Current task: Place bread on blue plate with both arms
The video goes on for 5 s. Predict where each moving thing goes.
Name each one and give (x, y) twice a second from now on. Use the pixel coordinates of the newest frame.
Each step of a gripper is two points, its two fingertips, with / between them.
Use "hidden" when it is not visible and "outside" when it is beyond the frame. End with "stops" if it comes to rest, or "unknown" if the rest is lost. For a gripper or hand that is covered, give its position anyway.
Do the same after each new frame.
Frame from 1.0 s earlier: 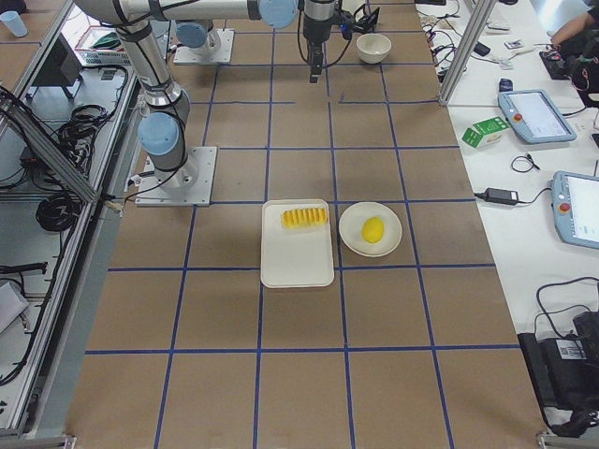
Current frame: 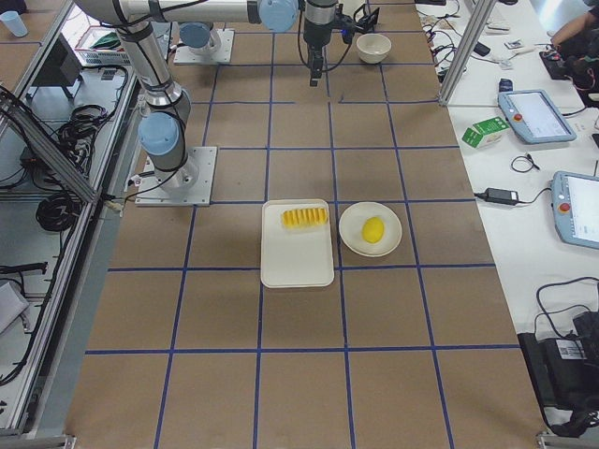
yellow ridged bread: (304, 217) (304, 217) (304, 217) (304, 217) (304, 217) (304, 217) (307, 213) (313, 205) (318, 196) (324, 161) (329, 126)
robot's left gripper: outside outside outside outside outside outside outside outside outside outside (315, 19)/(315, 19)
robot's right gripper: (314, 74)/(315, 92) (316, 117)/(313, 139) (311, 159)/(313, 181) (307, 190)/(310, 213) (306, 198)/(307, 221) (308, 204)/(309, 226) (307, 211)/(307, 220) (309, 212)/(309, 216) (322, 195)/(322, 199) (339, 152)/(339, 154) (338, 108)/(338, 110)

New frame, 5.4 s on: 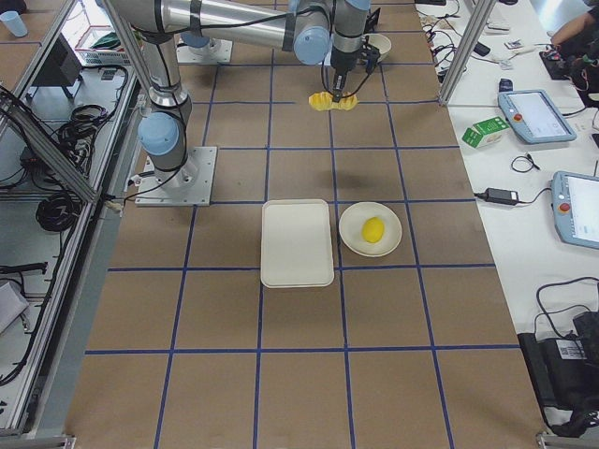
yellow ridged bread: (333, 101) (331, 95) (328, 89) (323, 89) (318, 91) stops
robot's left gripper: (316, 54)/(316, 54) (307, 77)/(307, 77) (314, 73)/(316, 76) (324, 24)/(328, 33) outside outside stops
robot's right gripper: (335, 95)/(335, 97) (332, 90)/(332, 91) (331, 86)/(330, 88) (328, 85)/(328, 86) (317, 89)/(317, 90) (315, 89)/(314, 92) (319, 78)/(315, 91) (327, 69)/(323, 85) (327, 78)/(323, 95) (319, 70)/(313, 88) (313, 64)/(309, 83)

